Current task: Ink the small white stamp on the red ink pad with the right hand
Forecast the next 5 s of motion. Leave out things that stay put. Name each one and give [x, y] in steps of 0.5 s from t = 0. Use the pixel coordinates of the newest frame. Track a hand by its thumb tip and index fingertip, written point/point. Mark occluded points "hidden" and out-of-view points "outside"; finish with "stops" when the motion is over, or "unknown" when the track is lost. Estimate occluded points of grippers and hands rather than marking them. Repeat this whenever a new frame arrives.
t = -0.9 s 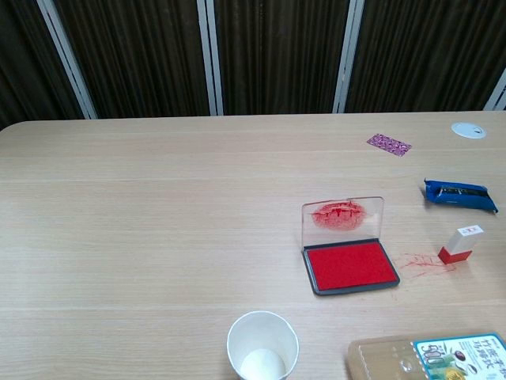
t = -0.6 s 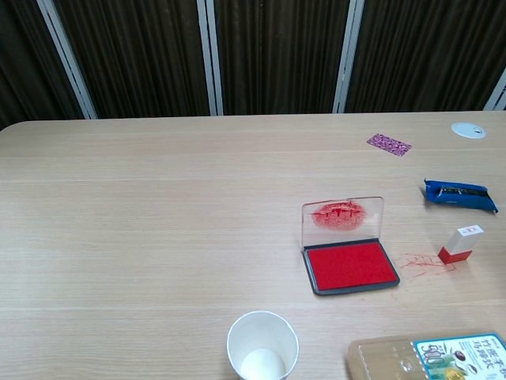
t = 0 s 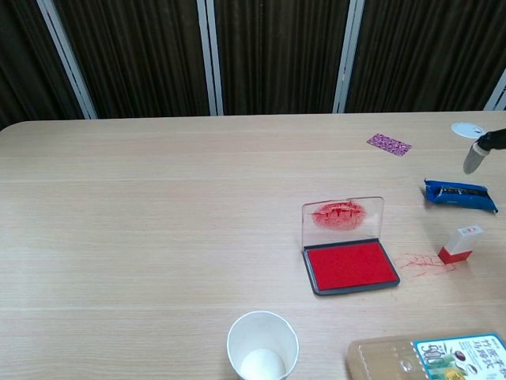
small white stamp with red base: [460, 245] [460, 245] [461, 245] [462, 247] [453, 240] [410, 226] [372, 237] [363, 241] [362, 252] [368, 256] [386, 226]
right robot hand: [504, 215]/[467, 172] [490, 255]/[444, 221] [482, 253]/[456, 234] [471, 245]/[459, 235] [461, 237]/[450, 227] [421, 223]/[410, 211] [383, 235]/[369, 226] [373, 240]/[359, 230] [369, 250]/[357, 242] [374, 257]/[363, 250] [392, 227]/[381, 218]

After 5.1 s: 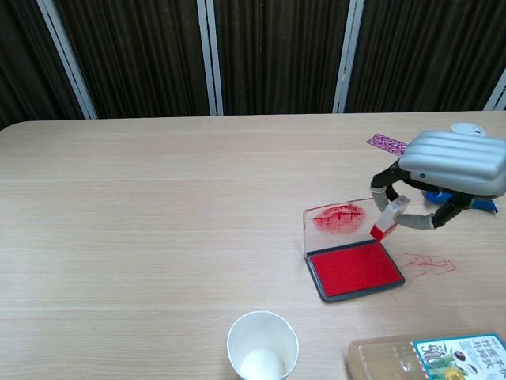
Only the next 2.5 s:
small white stamp with red base: [390, 218] [436, 234] [442, 241] stops
right robot hand: [397, 219]/[385, 210] [442, 235]/[430, 226] [449, 241]/[436, 232] [453, 243]/[437, 233] [454, 239]/[430, 222] [455, 231]/[425, 211]

